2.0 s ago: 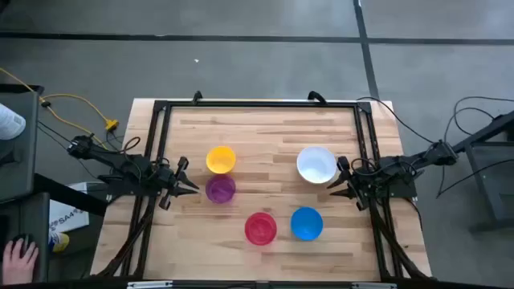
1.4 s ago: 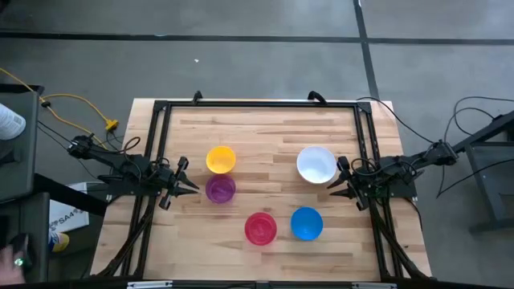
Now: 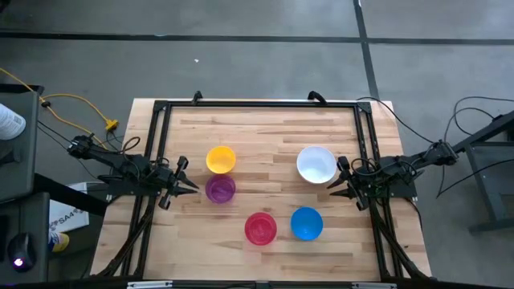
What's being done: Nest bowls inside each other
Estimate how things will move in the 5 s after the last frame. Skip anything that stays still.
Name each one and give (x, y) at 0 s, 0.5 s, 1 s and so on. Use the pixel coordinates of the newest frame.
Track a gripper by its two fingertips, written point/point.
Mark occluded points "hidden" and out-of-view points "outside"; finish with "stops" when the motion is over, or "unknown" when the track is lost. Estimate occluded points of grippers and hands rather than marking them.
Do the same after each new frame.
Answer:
robot's left gripper: (199, 189)/(197, 192) (201, 183)/(200, 186) (203, 175)/(202, 178) (214, 176)/(214, 180) (227, 172)/(227, 175) (229, 163)/(229, 166) (227, 159)/(228, 161) (216, 155)/(216, 158) (213, 153)/(214, 155) (220, 147)/(220, 150) (222, 147)/(222, 149)
robot's right gripper: (329, 194)/(327, 189) (329, 194)/(327, 189) (329, 194)/(327, 189) (329, 194)/(327, 189) (331, 196)/(328, 191) (340, 200)/(336, 195) (327, 174)/(326, 169) (319, 153)/(319, 147) (310, 150)/(310, 145) (308, 157)/(308, 151) (308, 159)/(308, 153)

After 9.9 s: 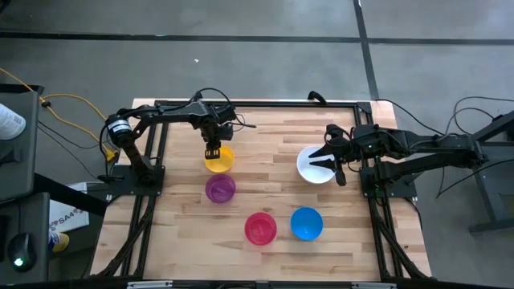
yellow bowl: (219, 159) (219, 159) (223, 155) (227, 152) (237, 150) (251, 150) (257, 152) (259, 159) (263, 158) (267, 155) (267, 156)
robot's left gripper: (217, 146)/(217, 148) (217, 147)/(217, 148) (218, 147)/(218, 147) (227, 139)/(227, 139) (240, 137)/(240, 137) (252, 138)/(252, 138) (259, 136)/(259, 136) (256, 148)/(256, 148) (263, 140)/(263, 140) (262, 143)/(262, 143) (258, 145)/(258, 145)
robot's right gripper: (309, 163)/(308, 158) (309, 163)/(308, 158) (309, 163)/(308, 158) (309, 164)/(308, 159) (298, 173)/(297, 168) (296, 174)/(295, 169) (292, 177)/(291, 172) (288, 183)/(286, 178) (287, 178)/(286, 172) (288, 179)/(286, 174) (290, 175)/(288, 170)

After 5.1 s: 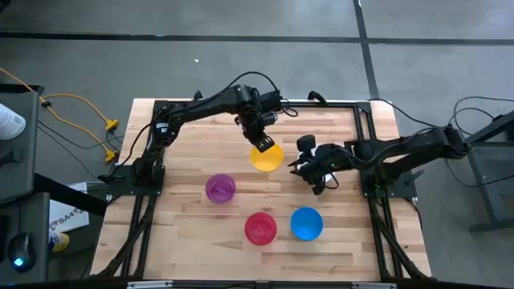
yellow bowl: (267, 157) (265, 157) (264, 157) (264, 157) (266, 156) (265, 157) (263, 169) (261, 182) (261, 190) (259, 189) (255, 184)
robot's left gripper: (258, 145)/(258, 145) (257, 146)/(257, 146) (256, 146)/(256, 146) (255, 146)/(255, 146) (257, 145)/(257, 145) (255, 146)/(255, 146) (257, 155)/(257, 155) (258, 168)/(258, 168) (259, 175)/(259, 175) (259, 177)/(259, 177) (254, 167)/(254, 167)
robot's right gripper: (290, 171)/(289, 166) (288, 174)/(286, 169) (284, 169)/(281, 165) (281, 173)/(278, 168) (278, 177)/(275, 172) (278, 179)/(276, 174) (284, 192)/(280, 188) stops

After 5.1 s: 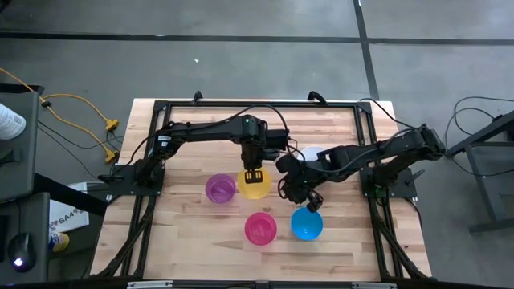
yellow bowl: (255, 183) (256, 180) (257, 178) (253, 180) (254, 177) (261, 173) (271, 169) (277, 167) (279, 168) (279, 170) (278, 172)
robot's left gripper: (253, 167)/(253, 167) (254, 166)/(254, 166) (260, 164)/(260, 164) (253, 161)/(253, 161) (250, 161)/(250, 161) (255, 161)/(255, 161) (257, 159)/(257, 159) (267, 158)/(267, 158) stops
robot's right gripper: (285, 195)/(282, 190) (280, 191)/(277, 187) (281, 192)/(278, 187) (287, 199)/(284, 195) (286, 206)/(283, 202) (279, 206)/(276, 201) (277, 204)/(275, 200) (276, 195)/(275, 190) (279, 194)/(278, 189) (276, 186)/(276, 181) (279, 192)/(279, 187)

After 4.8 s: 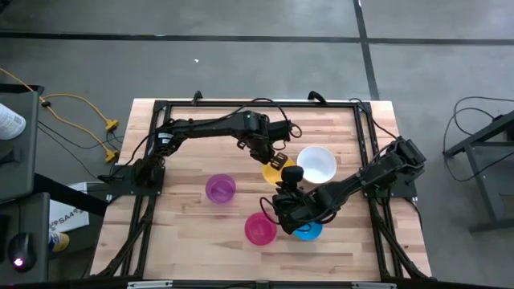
robot's right gripper: (278, 187)/(278, 182) (279, 192)/(279, 187) (279, 192)/(279, 187) (280, 193)/(279, 188) (278, 191)/(278, 186) (274, 200)/(273, 196) (273, 202)/(271, 198) (273, 195)/(272, 191) (274, 195)/(274, 191) (276, 198)/(276, 193) (276, 196)/(276, 195)

